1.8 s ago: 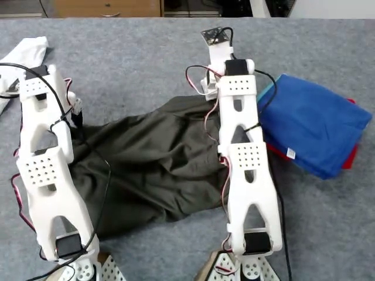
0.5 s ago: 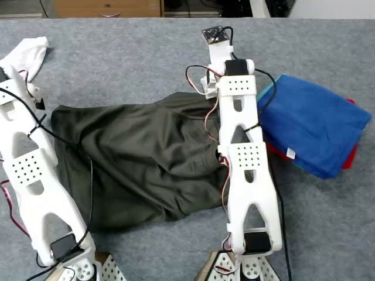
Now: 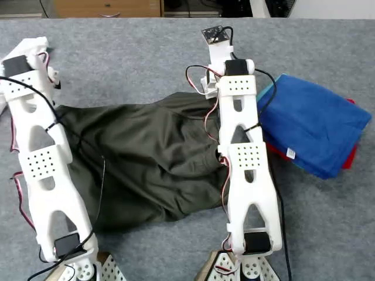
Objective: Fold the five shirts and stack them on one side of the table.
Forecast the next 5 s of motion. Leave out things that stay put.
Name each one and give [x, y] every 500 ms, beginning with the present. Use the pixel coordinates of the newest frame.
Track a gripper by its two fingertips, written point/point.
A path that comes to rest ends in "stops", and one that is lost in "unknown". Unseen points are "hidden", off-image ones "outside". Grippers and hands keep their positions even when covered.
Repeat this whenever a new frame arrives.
dark olive T-shirt with white bear print: [148, 159] [148, 159] [148, 159] [148, 159] [148, 159] [148, 157] [154, 144] [170, 125] [178, 118] [185, 127] [229, 135]
left gripper: [47, 100]/[60, 95] [53, 117]/[67, 112] [51, 120]/[60, 117] [54, 116]/[58, 113] [57, 115]/[61, 113] [54, 112]/[58, 109] [41, 94]/[45, 91] [26, 99]/[30, 96] [11, 126]/[15, 124] [0, 179]/[3, 176] [0, 196]/[2, 193]
right gripper: [217, 102]/[222, 102] [217, 102]/[222, 102] [217, 102]/[222, 102] [217, 103]/[222, 103] [217, 105]/[222, 105] [218, 99]/[223, 99] [228, 67]/[234, 67] [261, 25]/[273, 25] [277, 0]/[297, 0] [284, 1]/[311, 1] [354, 6]/[369, 9]

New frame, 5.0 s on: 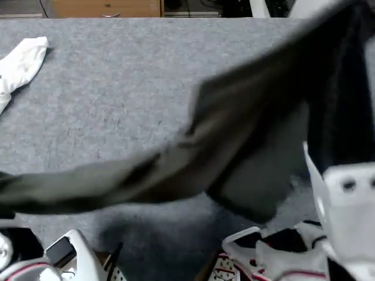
dark olive T-shirt with white bear print: [229, 135] [170, 142] [152, 124] [152, 122] [157, 136] [161, 148] [159, 152] [155, 156] stops
left gripper: [0, 196]/[2, 193] [2, 156]/[6, 153] [20, 109]/[25, 106] [36, 107]/[41, 104] [48, 135]/[53, 132] [59, 161]/[64, 159] [70, 180]/[74, 178] [76, 197]/[80, 195] [76, 200]/[82, 197] [61, 181]/[72, 177] [55, 169]/[67, 165]
right gripper: [354, 6]/[369, 9] [228, 1]/[240, 1] [191, 2]/[199, 1] [188, 20]/[193, 18] [192, 47]/[197, 45] [198, 76]/[203, 73] [212, 110]/[216, 107] [220, 158]/[225, 155] [224, 188]/[230, 183] [221, 166]/[233, 159] [218, 147]/[233, 139]

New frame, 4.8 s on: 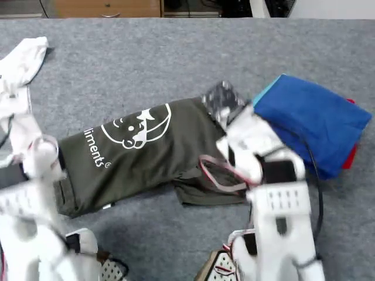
dark olive T-shirt with white bear print: [155, 156] [155, 156] [155, 156] [155, 156] [155, 156] [155, 155] [155, 152] [154, 147] stops
left gripper: [53, 169]/[66, 165] [59, 168]/[69, 165] [66, 167]/[73, 164] [71, 166]/[76, 164] [71, 166]/[76, 164] [71, 166]/[76, 164] [71, 166]/[76, 164] [71, 166]/[76, 164] [71, 166]/[76, 164] [67, 159]/[75, 156] [63, 150]/[73, 146]
right gripper: [219, 153]/[234, 145] [216, 138]/[231, 132] [214, 123]/[227, 119] [215, 110]/[227, 107] [223, 103]/[236, 100] [214, 116]/[227, 112] [214, 117]/[220, 115] [225, 110]/[229, 108] [219, 99]/[229, 97] [219, 96]/[231, 93] [222, 96]/[235, 92]

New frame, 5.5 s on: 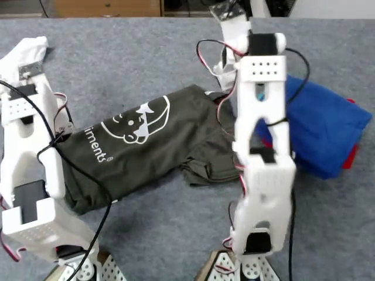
left gripper: [58, 142]/[72, 136] [62, 155]/[72, 151] [65, 169]/[73, 166] [68, 180]/[73, 177] [68, 180]/[73, 177] [68, 180]/[73, 177] [68, 178]/[73, 175] [68, 173]/[73, 170] [65, 161]/[71, 159] [56, 145]/[67, 140] [59, 161]/[72, 157]
right gripper: [226, 95]/[239, 91] [216, 123]/[229, 117] [207, 150]/[218, 143] [198, 174]/[208, 167] [193, 184]/[200, 180] [190, 189]/[196, 185] [195, 172]/[201, 168] [208, 137]/[213, 134] [219, 112]/[224, 109] [223, 110]/[233, 106] [212, 143]/[223, 136]

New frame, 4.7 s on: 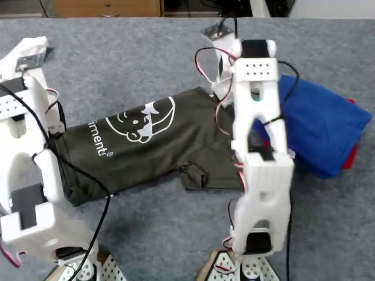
dark olive T-shirt with white bear print: [155, 145] [155, 145] [155, 145] [155, 145] [155, 145] [155, 145] [155, 145] [154, 145] [153, 145] [152, 145] [146, 142]
left gripper: [52, 139]/[66, 134] [63, 175]/[76, 172] [64, 180]/[71, 178] [64, 181]/[69, 179] stops
right gripper: [224, 111]/[236, 105] [204, 164]/[215, 156] [193, 179]/[201, 172] [187, 184]/[194, 177] [197, 188]/[204, 178] [215, 196]/[220, 180] [217, 196]/[221, 184] [216, 189]/[218, 183] [214, 177]/[216, 172] [212, 165]/[214, 160] [207, 131]/[209, 126]

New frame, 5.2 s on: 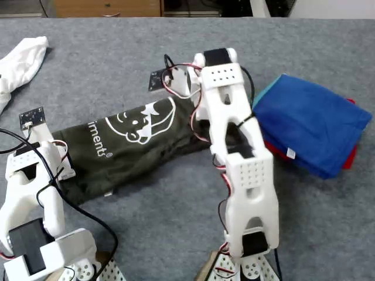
dark olive T-shirt with white bear print: [144, 141] [143, 141] [143, 141] [143, 141] [143, 141] [143, 141] [143, 141] [143, 141] [143, 141] [141, 142] [128, 147]
left gripper: [66, 183]/[71, 181] [66, 183]/[71, 181] [66, 183]/[71, 181] [66, 183]/[71, 181] [66, 183]/[71, 181] [64, 180]/[70, 177] [53, 166]/[64, 158] [49, 164]/[64, 153] [52, 174]/[71, 162] [56, 173]/[67, 166] [45, 175]/[50, 171]
right gripper: [203, 117]/[206, 112] [195, 112]/[197, 105] [198, 110]/[202, 99] [191, 129]/[196, 117] [181, 137]/[188, 127] [199, 128]/[206, 119] [212, 117]/[219, 108] [220, 116]/[228, 106] [233, 121]/[243, 110] [238, 126]/[248, 115] [244, 132]/[255, 122]

